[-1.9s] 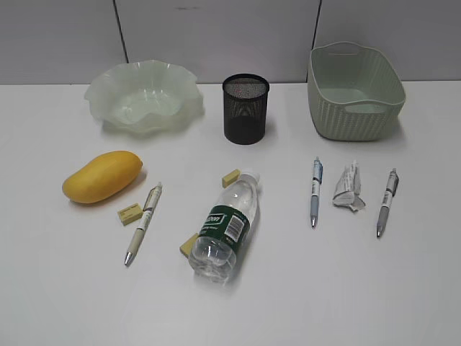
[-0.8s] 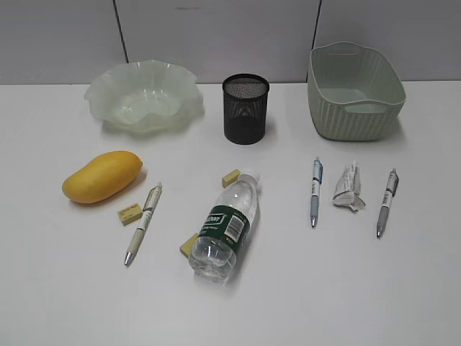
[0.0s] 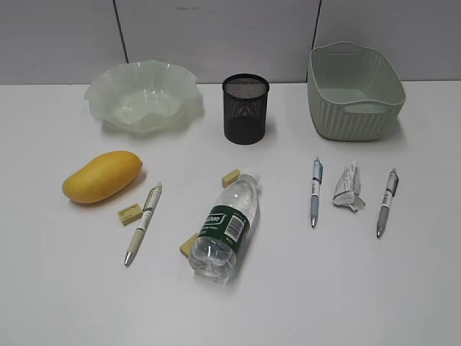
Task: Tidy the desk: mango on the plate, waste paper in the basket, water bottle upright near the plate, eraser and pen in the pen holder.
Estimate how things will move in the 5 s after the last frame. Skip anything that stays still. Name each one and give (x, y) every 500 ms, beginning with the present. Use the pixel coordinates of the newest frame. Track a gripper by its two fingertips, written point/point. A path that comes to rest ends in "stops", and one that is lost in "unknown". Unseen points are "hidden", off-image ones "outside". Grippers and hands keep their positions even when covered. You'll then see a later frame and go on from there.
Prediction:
robot's left gripper: outside outside outside outside outside outside (44, 135)/(74, 156) (91, 142)/(115, 160) (94, 154)/(116, 171) (99, 160)/(121, 176) (98, 162)/(120, 178)

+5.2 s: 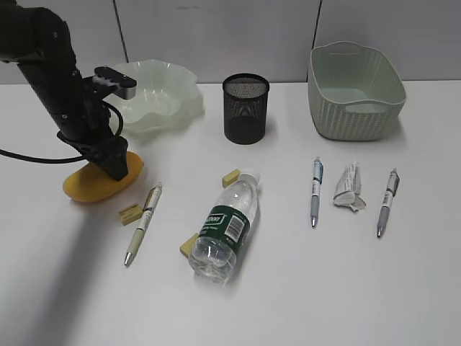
yellow mango: (103, 176) (99, 176) (90, 161) (103, 61) (123, 24) (133, 62) (137, 83) (141, 92) (143, 96) stops
robot's left gripper: (98, 162)/(119, 177) (93, 172)/(115, 186) (83, 142)/(106, 156) (90, 36)/(119, 50) (114, 1)/(144, 13) (120, 54)/(147, 62) (126, 76)/(152, 82) (129, 82)/(155, 87) (132, 76)/(160, 80) (141, 67)/(168, 70) (92, 39)/(125, 45)

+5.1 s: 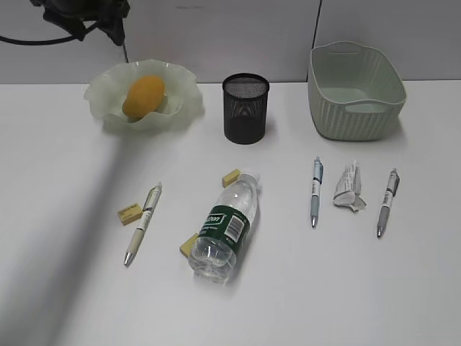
robot's left gripper: (84, 33)/(118, 38) (15, 24)/(51, 22) (15, 33)/(52, 27) outside/(4, 23) outside outside stops

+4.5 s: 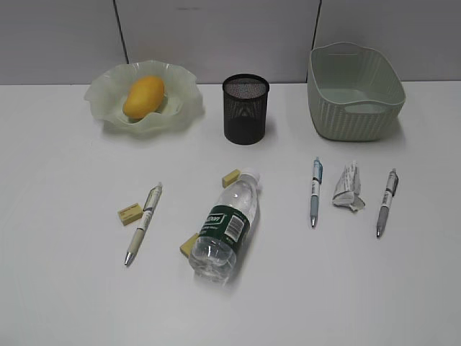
robot's right gripper: outside outside outside outside outside outside (371, 125)/(421, 126) (333, 157)/(375, 158) (326, 183)/(365, 183) (330, 182)/(367, 180) (336, 189)/(353, 189)

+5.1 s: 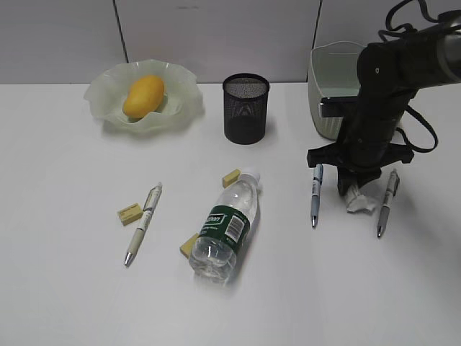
crumpled white paper: (358, 192) (365, 177) (365, 130) (367, 62) (395, 30) (367, 72) (331, 89) stops
robot's right gripper: (342, 190)/(349, 190) (348, 181)/(351, 181) (346, 125)/(349, 125) (351, 51)/(354, 51) (386, 15)/(389, 15) (362, 39)/(385, 39) (359, 39)/(394, 39) (381, 66)/(418, 61) (387, 40)/(415, 39) (413, 70)/(444, 69) outside

